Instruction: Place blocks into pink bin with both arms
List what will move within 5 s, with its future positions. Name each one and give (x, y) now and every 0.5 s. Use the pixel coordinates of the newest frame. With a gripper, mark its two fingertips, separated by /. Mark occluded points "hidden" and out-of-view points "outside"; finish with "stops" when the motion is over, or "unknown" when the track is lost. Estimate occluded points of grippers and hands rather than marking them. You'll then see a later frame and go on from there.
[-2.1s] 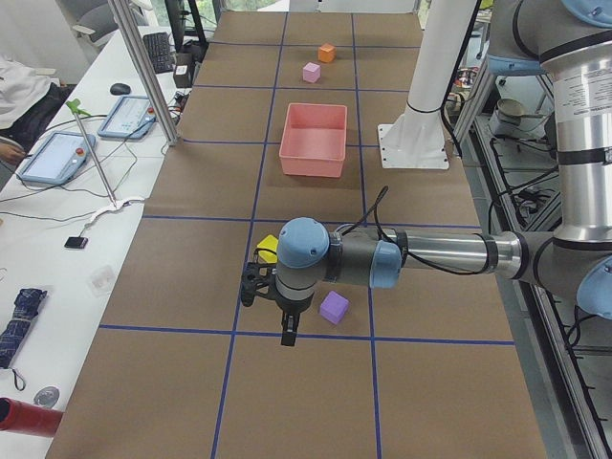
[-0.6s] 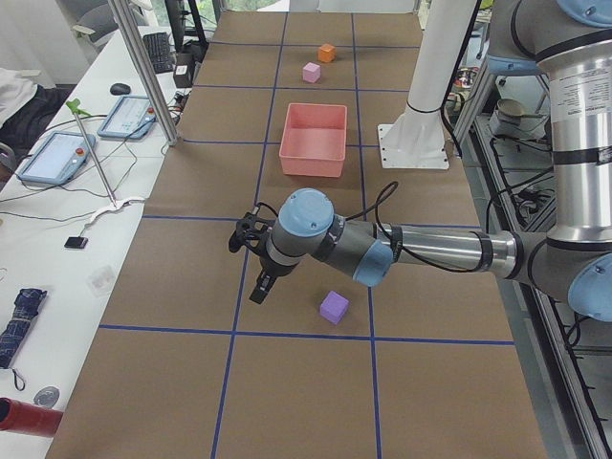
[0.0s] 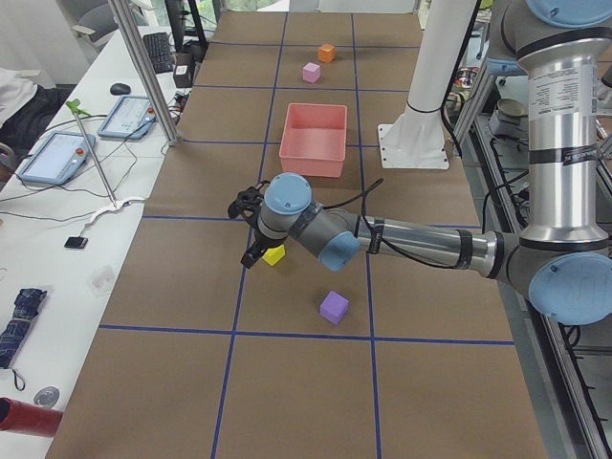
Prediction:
yellow block: (272, 251) (272, 251) (272, 251) (272, 251) (272, 251) (272, 251) (272, 251) (272, 251) (273, 251) (274, 249) (274, 213)
robot's left gripper: (251, 263)/(273, 240) (257, 251)/(278, 232) (263, 244)/(281, 227) (266, 248)/(283, 230) (265, 249)/(283, 231) (258, 251)/(276, 232) (255, 255)/(272, 236) (258, 256)/(274, 237) (263, 257)/(279, 239) (268, 257)/(282, 240) (268, 231)/(278, 220)

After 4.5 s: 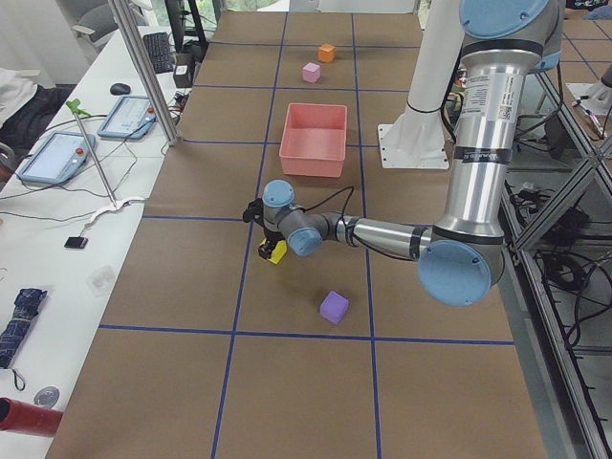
yellow block: (274, 251) (274, 215) (280, 173) (297, 131) (311, 132) (325, 134) stops
robot's left gripper: (267, 257)/(282, 240) (268, 232)/(278, 221) (272, 172)/(281, 161) (298, 134)/(304, 123) (312, 128)/(319, 117) (290, 134)/(304, 122) (273, 147)/(290, 135) stops
robot's right gripper: (312, 0)/outside (312, 1)/outside (312, 3)/outside (309, 16)/(305, 10) (308, 36)/(303, 30) (311, 48)/(301, 42) (316, 62)/(304, 55) (318, 67)/(306, 60) (318, 73)/(306, 65) (314, 77)/(304, 71) (311, 77)/(305, 72)

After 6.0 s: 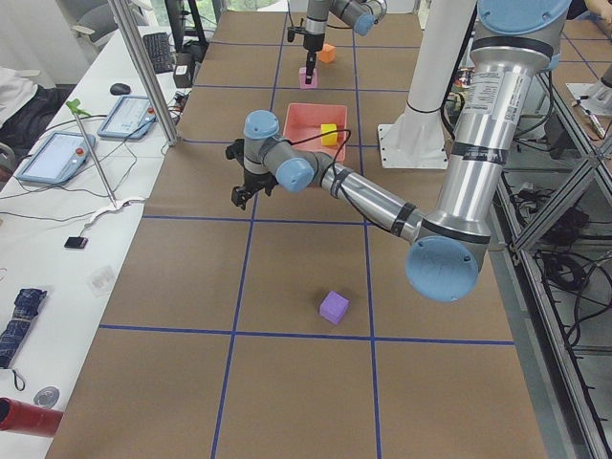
pink block: (308, 77) (306, 100) (304, 122) (303, 127) stops
purple block: (334, 307) (334, 307) (334, 307) (334, 307) (334, 307) (334, 307) (334, 307) (334, 307) (334, 307) (322, 277) (309, 243)
robot's left gripper: (243, 209)/(267, 196) (245, 233)/(269, 220) (272, 266)/(297, 252) (308, 291)/(327, 269) (326, 309)/(341, 284) (327, 314)/(342, 289) (324, 313)/(339, 288) (324, 313)/(339, 290) (322, 317)/(337, 293) (322, 312)/(333, 296) (308, 280)/(318, 267)
robot's right gripper: (308, 86)/(309, 80) (312, 104)/(315, 93) (311, 95)/(313, 82) (300, 68)/(300, 56) (298, 49)/(296, 38) (296, 30)/(292, 20) (298, 22)/(293, 11) stops

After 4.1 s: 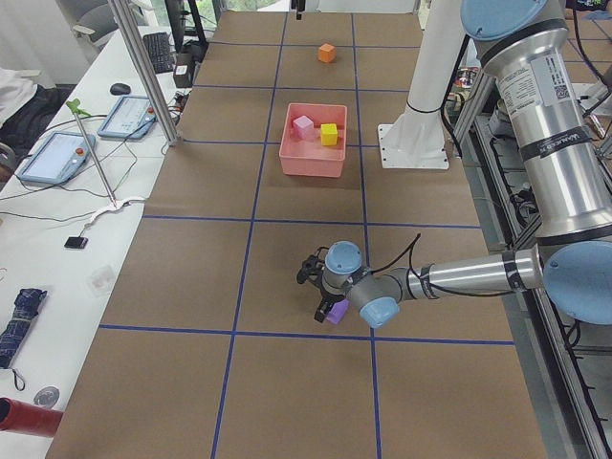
purple block: (334, 307) (321, 273) (308, 239) (298, 186) (295, 141) stops
robot's left gripper: (322, 316)/(336, 293) (322, 310)/(332, 295) (304, 272)/(314, 259) (282, 188)/(290, 175) (290, 137)/(295, 126) (297, 124)/(304, 110) (298, 122)/(306, 106) (299, 122)/(306, 106) (299, 122)/(307, 106) (299, 123)/(307, 108) (294, 129)/(304, 114)
robot's right gripper: (300, 20)/(295, 10) (301, 21)/(295, 11) (303, 19)/(297, 9) (306, 19)/(299, 9) (310, 24)/(303, 16) (316, 28)/(308, 20) (324, 37)/(314, 30) (331, 46)/(320, 40) (332, 50)/(322, 43) (334, 55)/(324, 49) (331, 57)/(325, 52)

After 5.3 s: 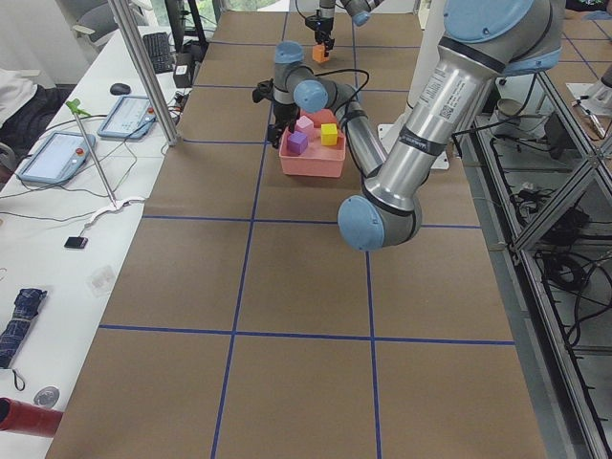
orange block: (320, 54) (308, 55) (307, 65) (308, 76) (316, 115) (326, 156) stops
robot's left gripper: (274, 151)/(289, 136) (248, 201)/(267, 186) (249, 243)/(267, 223) (251, 264)/(270, 240) (253, 267)/(272, 243) (258, 274)/(276, 249) (268, 298)/(282, 270) (275, 329)/(285, 296) (281, 331)/(290, 298) stops
robot's right gripper: (326, 57)/(320, 53) (311, 60)/(308, 56) (305, 60)/(304, 56) (310, 81)/(311, 76) (312, 112)/(314, 103) (313, 108)/(316, 95) (294, 76)/(295, 64) (280, 41)/(277, 29) (282, 17)/(279, 7) (297, 4)/outside (311, 6)/outside

